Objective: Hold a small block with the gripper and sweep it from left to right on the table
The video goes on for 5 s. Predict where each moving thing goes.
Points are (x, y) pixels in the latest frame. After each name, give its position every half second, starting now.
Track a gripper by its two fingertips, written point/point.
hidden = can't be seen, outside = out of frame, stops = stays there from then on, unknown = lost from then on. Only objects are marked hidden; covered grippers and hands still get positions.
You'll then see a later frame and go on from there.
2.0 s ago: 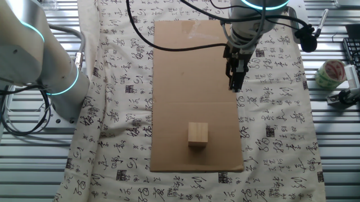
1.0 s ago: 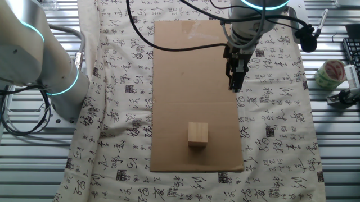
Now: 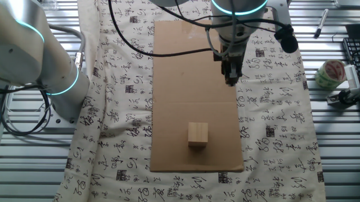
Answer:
black two-finger gripper: (231, 85)/(229, 71) (233, 79)/(232, 76) (233, 79)/(232, 76) (231, 81)/(230, 78) (226, 83)/(226, 81) (222, 85)/(222, 82) (218, 86)/(218, 84) (215, 86)/(215, 83) (214, 86)/(214, 83) (211, 90)/(211, 87) (209, 95)/(209, 92)

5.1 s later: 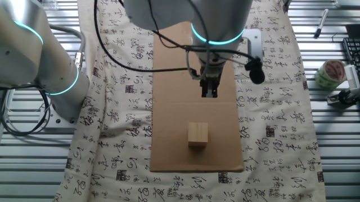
black two-finger gripper: (209, 95)/(209, 93) (206, 100)/(206, 97) (205, 107)/(205, 105) (203, 113)/(203, 110) (202, 113)/(202, 110) (202, 113)/(202, 110) (203, 113)/(203, 111) (203, 113)/(203, 111) (204, 113)/(204, 111) (207, 114)/(206, 111) (207, 113)/(207, 111)

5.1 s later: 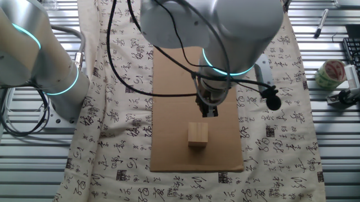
black two-finger gripper: (207, 113)/(206, 111) (204, 112)/(204, 109) (202, 112)/(203, 109) (201, 112)/(202, 109) (201, 112)/(202, 109) (201, 112)/(202, 109) (201, 118)/(202, 99) (201, 119)/(202, 99) (201, 119)/(202, 99) (201, 119)/(202, 99) (199, 127)/(200, 107)

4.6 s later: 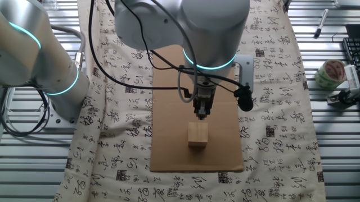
black two-finger gripper: (201, 119)/(202, 99) (198, 130)/(199, 109) (196, 140)/(196, 119) (196, 145)/(196, 123) (196, 144)/(196, 123) (196, 146)/(197, 124) (196, 147)/(197, 125) (196, 148)/(197, 125) (196, 149)/(196, 126) stops

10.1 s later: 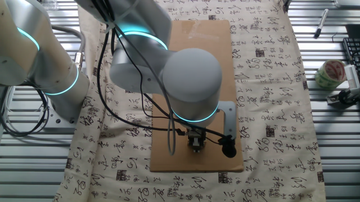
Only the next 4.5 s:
small wooden block: (197, 135) (197, 134) (197, 132) (197, 132) (197, 131) (197, 129) (197, 127) (197, 125) stops
black two-finger gripper: (196, 148)/(197, 129) (196, 147)/(197, 128) (196, 145)/(197, 127) (196, 145)/(197, 126) (196, 144)/(196, 126) (196, 142)/(197, 124) (197, 140)/(197, 122) (197, 138)/(197, 120) stops

